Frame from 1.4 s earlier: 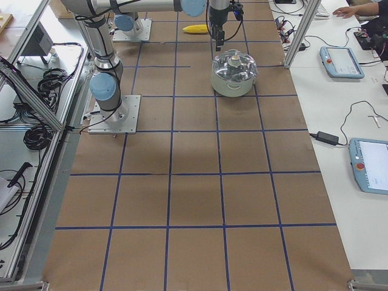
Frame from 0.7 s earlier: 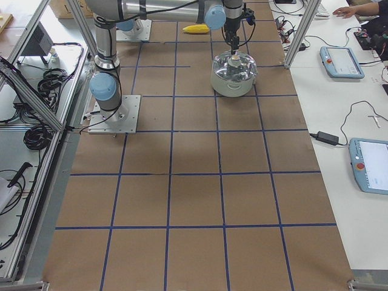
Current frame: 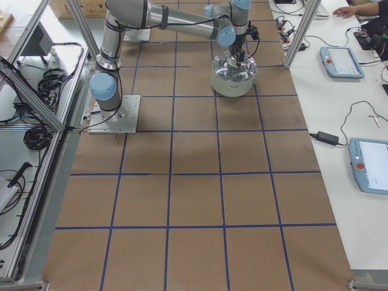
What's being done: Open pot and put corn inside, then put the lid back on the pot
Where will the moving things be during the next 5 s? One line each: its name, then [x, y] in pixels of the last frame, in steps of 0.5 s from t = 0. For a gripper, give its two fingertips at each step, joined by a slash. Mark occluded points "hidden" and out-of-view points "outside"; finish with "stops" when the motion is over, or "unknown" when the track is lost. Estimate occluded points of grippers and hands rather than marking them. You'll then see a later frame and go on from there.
glass pot lid: [234, 64] [234, 63] [234, 62] [231, 61] [220, 56] [209, 51] [206, 53] [202, 55] [201, 57] stops
yellow corn cob: hidden hidden hidden [196, 29] [196, 29] [196, 29] [196, 29] [196, 29] [203, 30] [214, 32] [225, 35]
robot's left gripper: outside outside outside outside outside/[209, 0] [208, 7]/[209, 15] [202, 21]/[203, 28] [201, 29]/[201, 35] [202, 30]/[202, 33] [216, 30]/[217, 32] [230, 36]/[231, 38]
robot's right gripper: [233, 57]/[238, 66] [233, 59]/[237, 66] [233, 58]/[236, 64] [233, 50]/[236, 56] [221, 35]/[224, 41] [209, 42]/[211, 49] [202, 46]/[203, 52] [201, 47]/[203, 53] stops

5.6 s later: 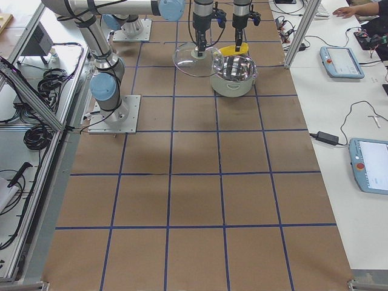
glass pot lid: [198, 59] [198, 61] [199, 62] [213, 60] [227, 58] [236, 59] [236, 63] stops
yellow corn cob: [233, 50] [234, 57] [235, 64] [234, 69] [233, 73] [232, 76] stops
robot's left gripper: [238, 50]/[238, 52] [241, 54]/[241, 56] [243, 48]/[244, 54] [244, 36]/[245, 44] [235, 15]/[236, 22] outside/[219, 1] outside stops
robot's right gripper: [199, 51]/[200, 57] [199, 52]/[200, 58] [198, 53]/[200, 59] [204, 51]/[205, 58] [225, 47]/[228, 53] [238, 50]/[242, 56] [237, 56]/[240, 62] [235, 55]/[239, 61] [232, 58]/[235, 64] stops

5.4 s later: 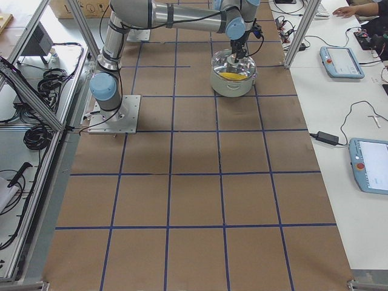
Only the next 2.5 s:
robot's right gripper: [233, 57]/[236, 63] [236, 57]/[239, 63] [235, 53]/[241, 63] [227, 43]/[233, 53] [215, 37]/[221, 47] [210, 40]/[215, 50]

